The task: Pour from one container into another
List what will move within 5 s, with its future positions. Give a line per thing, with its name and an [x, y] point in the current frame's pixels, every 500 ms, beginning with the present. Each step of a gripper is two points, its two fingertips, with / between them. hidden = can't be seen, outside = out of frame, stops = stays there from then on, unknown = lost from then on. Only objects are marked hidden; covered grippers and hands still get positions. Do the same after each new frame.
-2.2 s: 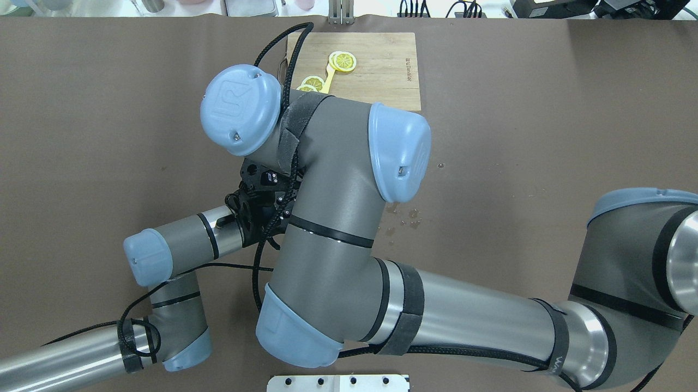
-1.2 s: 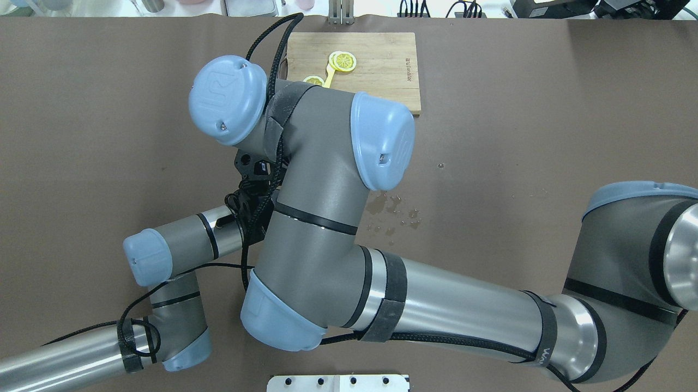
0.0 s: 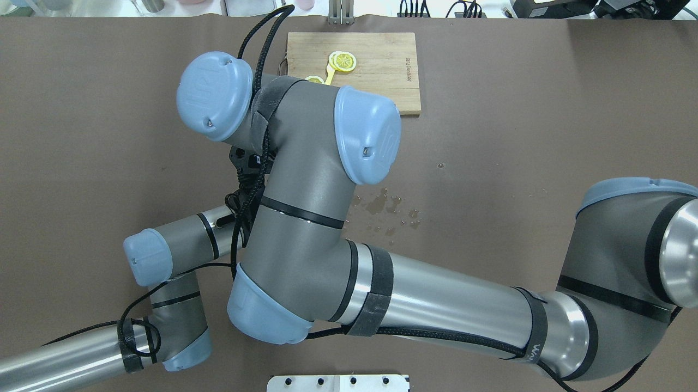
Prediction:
metal jigger: hidden hidden hidden hidden [325, 186] [321, 182] [308, 151] [291, 132] [272, 119] [254, 107] [214, 93]
small clear glass cup: hidden hidden hidden hidden [350, 108] [377, 94] [410, 78] [454, 82] [503, 95] [552, 108] [566, 119]
robot's left gripper: [330, 188]/[335, 196] [330, 188]/[335, 196] [330, 188]/[335, 196] [330, 188]/[334, 196] [329, 188]/[334, 196] [327, 184]/[331, 193] [315, 152]/[320, 161] [299, 141]/[305, 150] [283, 132]/[288, 141] [260, 110]/[266, 118] [225, 96]/[233, 103]
robot's right gripper: [353, 178]/[348, 152] [354, 176]/[349, 150] [350, 167]/[346, 141] [351, 147]/[348, 121] [368, 126]/[367, 102] [383, 111]/[383, 87] [409, 101]/[410, 78] [463, 97]/[464, 76] [513, 110]/[512, 89] [542, 127]/[539, 106] [558, 141]/[557, 121]

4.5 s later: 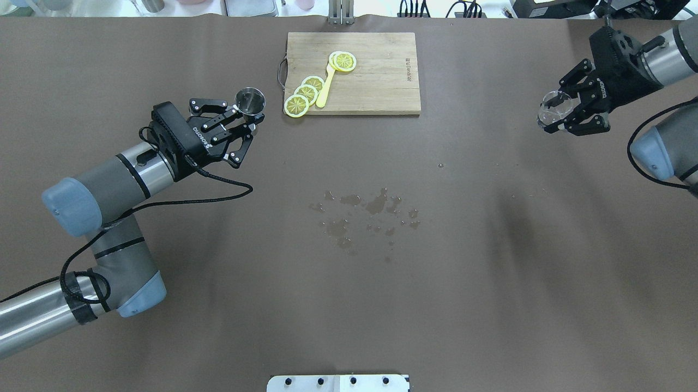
metal jigger: [252, 106] [211, 92] [177, 88] [157, 89] [162, 92] [172, 90] [181, 91] [184, 93] [188, 102] [191, 115] [193, 126]
small clear glass cup: [556, 109] [567, 120] [561, 134] [545, 152] [532, 169] [526, 175] [524, 174] [521, 174] stops
robot's left gripper: [258, 108]/[264, 116] [221, 95]/[229, 102] [178, 81]/[187, 85] [166, 93]/[175, 95] [168, 94]/[178, 95] [183, 92]/[192, 91] [191, 93]/[200, 92] [193, 93]/[202, 91] [192, 103]/[201, 101] [194, 115]/[203, 113] [195, 123]/[204, 121]
robot's right gripper: [544, 129]/[541, 109] [559, 141]/[558, 122] [551, 149]/[553, 131] [529, 168]/[532, 150] [520, 182]/[523, 165] [516, 186]/[519, 169] [513, 185]/[516, 168] [511, 184]/[514, 167] [509, 183]/[512, 167] [510, 187]/[514, 163] [508, 186]/[514, 160]

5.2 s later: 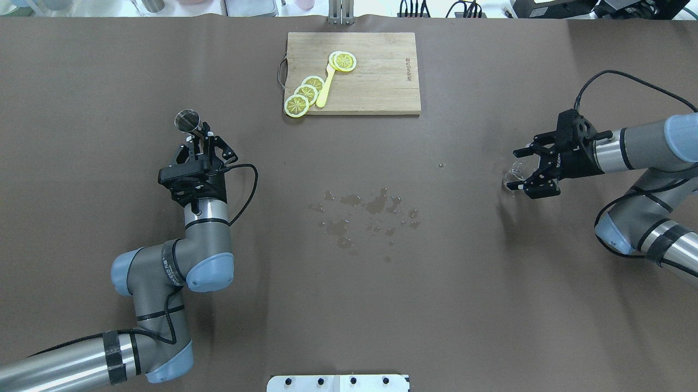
metal jigger: [194, 131] [200, 140] [205, 148] [206, 151] [207, 153] [208, 155] stops
robot's left gripper: [198, 127]/[206, 125] [203, 135]/[211, 133] [208, 145]/[217, 144] [209, 150]/[218, 149] [209, 150]/[218, 149] [209, 151]/[218, 149] [202, 153]/[222, 149] [197, 161]/[233, 155] [194, 172]/[235, 166] [166, 180]/[212, 176] [166, 171]/[216, 171]
robot's right gripper: [507, 185]/[513, 157] [511, 178]/[518, 145] [536, 143]/[547, 111] [569, 110]/[586, 85] [609, 94]/[635, 80] [671, 100]/outside outside outside stops

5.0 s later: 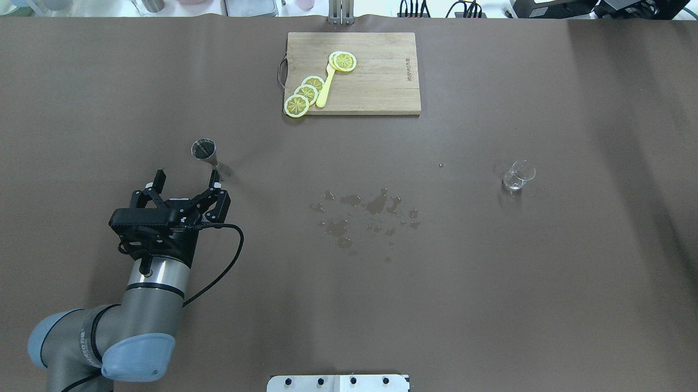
robot's left gripper: [165, 171]/[215, 172] [174, 164]/[226, 172] [192, 145]/[244, 160] [201, 108]/[251, 124] [169, 85]/[216, 99] [114, 80]/[158, 87] [62, 97]/[105, 94] outside/[36, 120] outside outside outside

